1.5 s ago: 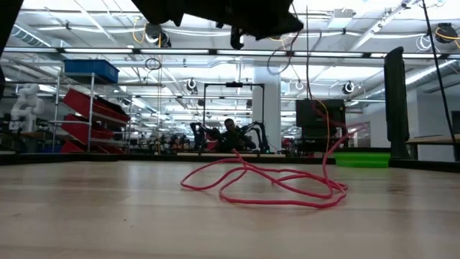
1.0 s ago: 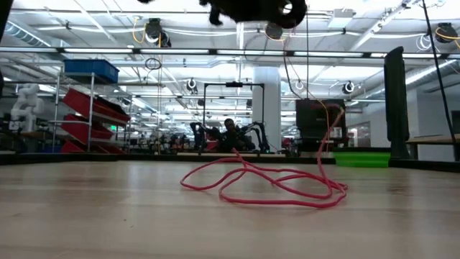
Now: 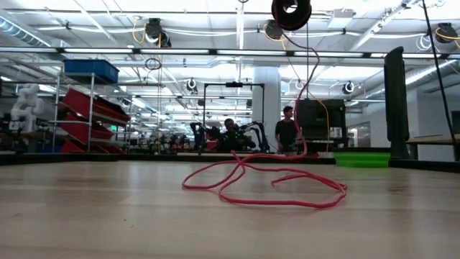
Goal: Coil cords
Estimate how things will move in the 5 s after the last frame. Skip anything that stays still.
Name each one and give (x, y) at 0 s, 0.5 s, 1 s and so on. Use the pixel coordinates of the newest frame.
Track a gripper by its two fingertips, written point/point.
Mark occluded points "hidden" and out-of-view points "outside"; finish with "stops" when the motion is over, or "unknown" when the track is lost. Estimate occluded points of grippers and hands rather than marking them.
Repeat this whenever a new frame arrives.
red cord: (272, 154) (266, 152) (261, 150) (259, 150) (269, 154) stops
black spool: (291, 11) (292, 7) (294, 4) (296, 2) (296, 1) (297, 1) (297, 1) (296, 1) (296, 2) (296, 2) hidden
robot's left gripper: outside outside (252, 31)/(252, 31) (239, 47)/(243, 46) (235, 44)/(240, 43) outside outside outside outside outside outside
robot's right gripper: (299, 4)/(299, 4) outside outside outside outside outside outside outside outside outside outside

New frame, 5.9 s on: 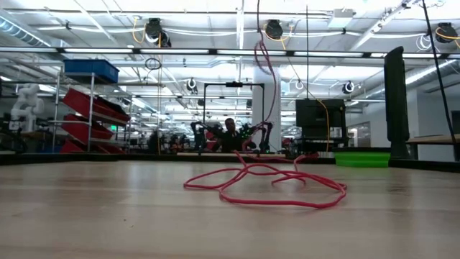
robot's left gripper: outside outside outside outside outside (241, 48)/(244, 48) (263, 33)/(264, 25) (285, 57)/(288, 50) (279, 77)/(284, 69) stops

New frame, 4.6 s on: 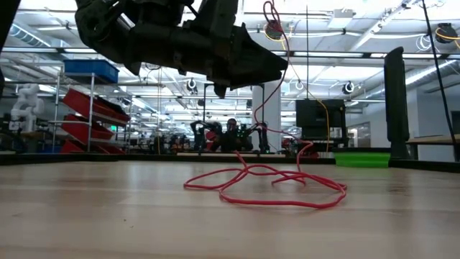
red cord: (270, 141) (270, 141) (270, 141) (270, 141) (270, 142) (270, 142) (270, 142) (270, 142) (266, 146) (246, 151) (228, 152)
robot's left gripper: (280, 76)/(285, 68) (280, 75)/(285, 67) (294, 74)/(301, 66) (297, 83)/(305, 77) (297, 86)/(304, 81) (293, 87)/(301, 82) (288, 81)/(297, 78) (284, 79)/(288, 78) (273, 111)/(274, 111) (186, 122)/(186, 122) (115, 148)/(115, 148)

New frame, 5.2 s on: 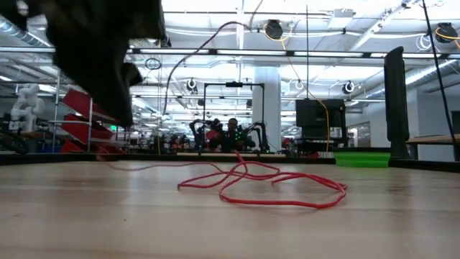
red cord: (224, 151) (252, 155) (253, 155) (254, 155) (254, 155) (254, 155) (254, 155) (254, 155) (254, 155) (256, 154) (262, 153)
robot's left gripper: (123, 125)/(121, 124) (175, 33)/(171, 27) outside (264, 30)/(279, 21) (268, 34)/(284, 23) (277, 47)/(292, 38) (278, 46)/(293, 35) (278, 46)/(288, 39) (275, 49)/(278, 48) (281, 35)/(281, 35) (293, 16)/(293, 16)

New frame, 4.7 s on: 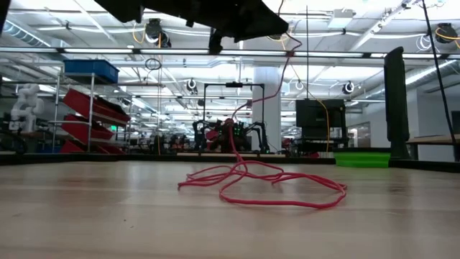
red cord: (257, 153) (266, 153) stops
robot's left gripper: (286, 29)/(286, 28) (301, 15)/(301, 15) (323, 46)/(328, 42) (273, 46)/(281, 37) (261, 7)/outside (281, 22)/(294, 16) (280, 23)/(294, 17) (283, 20)/(296, 14) (282, 23)/(294, 18) (290, 19)/(294, 17) (299, 11)/(299, 11)

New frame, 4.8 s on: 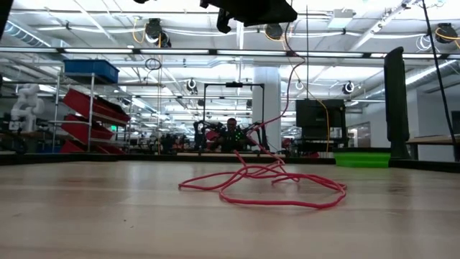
red cord: (267, 155) (268, 154) (270, 154) (272, 155) (271, 155) (265, 154) (256, 155) (250, 155) (252, 156) stops
robot's left gripper: (295, 17)/(295, 16) outside outside outside outside outside outside outside outside (208, 40)/(213, 39) (232, 40)/(238, 35)

